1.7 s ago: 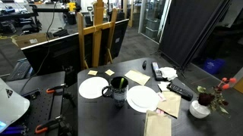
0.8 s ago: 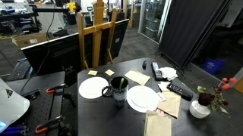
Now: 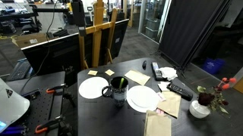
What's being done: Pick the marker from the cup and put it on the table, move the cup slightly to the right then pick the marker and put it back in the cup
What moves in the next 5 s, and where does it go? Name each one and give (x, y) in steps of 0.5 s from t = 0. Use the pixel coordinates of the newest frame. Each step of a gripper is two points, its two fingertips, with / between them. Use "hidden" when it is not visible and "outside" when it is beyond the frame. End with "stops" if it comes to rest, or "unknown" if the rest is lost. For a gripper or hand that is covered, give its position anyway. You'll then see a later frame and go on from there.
gripper: (85, 35)/(83, 26) (95, 46)/(87, 36) (97, 46)/(88, 36) (98, 46)/(89, 37) (109, 51)/(98, 43) (110, 58)/(100, 51) (111, 64)/(105, 60) (115, 71)/(109, 67) (116, 75)/(111, 71) (115, 78)/(110, 74) (117, 80)/(112, 77)

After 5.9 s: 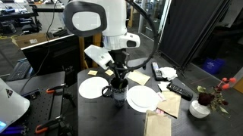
yellow-green marker: (120, 89) (120, 89) (120, 89) hidden hidden hidden hidden hidden (122, 85) (122, 75) (121, 59)
gripper: (122, 82)/(118, 79) (123, 84)/(120, 81) (123, 85)/(120, 81) (124, 85)/(121, 82) (125, 86)/(121, 83) (124, 86)/(122, 84) (124, 86)/(123, 84) (125, 84)/(123, 82) (127, 77)/(125, 76) (127, 66)/(125, 65) (124, 48)/(121, 48)

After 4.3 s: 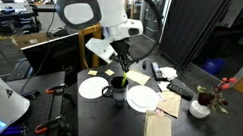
yellow-green marker: (123, 82) (121, 67) (119, 51) (117, 47) (115, 54) (114, 63) (114, 69) (116, 74) (117, 78) (117, 82) (117, 82)
gripper: (127, 72)/(125, 70) (125, 57)/(123, 56) (121, 38)/(119, 37) (118, 33)/(116, 33) (117, 44)/(115, 43) (117, 52)/(115, 52) (117, 61)/(115, 61) (119, 66)/(117, 66) (119, 70)/(117, 70) (121, 71)/(116, 70) (126, 65)/(114, 63)

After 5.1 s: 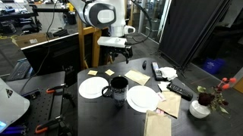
gripper: (127, 63)/(115, 61) (132, 51)/(119, 49) (133, 47)/(121, 44) (126, 59)/(118, 52) (114, 72)/(111, 61) (111, 80)/(109, 66) (111, 86)/(110, 71) (112, 93)/(112, 77) (116, 97)/(115, 82) (119, 100)/(117, 84) (120, 100)/(119, 88)

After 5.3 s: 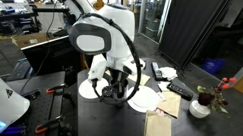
black patterned mug: (118, 91) (118, 91) (118, 93) (118, 99) (118, 104) stops
gripper: (120, 98)/(120, 91) (121, 95)/(121, 94) (121, 96)/(121, 95) (121, 104)/(121, 103) (120, 112)/(120, 110) (122, 116)/(122, 104) (122, 105)/(121, 85) (125, 67)/(118, 54) (124, 49)/(111, 41) (121, 54)/(106, 49) (119, 63)/(105, 59)

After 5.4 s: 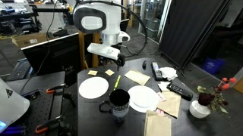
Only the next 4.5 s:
yellow-green marker: (117, 82) (117, 82) (117, 82) (117, 82) (117, 82) (117, 82) (117, 83) (118, 81) (118, 72) (117, 63)
gripper: (118, 70)/(105, 66) (121, 75)/(108, 73) (124, 79)/(111, 76) (124, 80)/(112, 78) (124, 83)/(112, 80) (123, 84)/(114, 82) (121, 84)/(119, 83) (120, 81)/(119, 81) (121, 72)/(119, 71) (119, 59)/(117, 58)

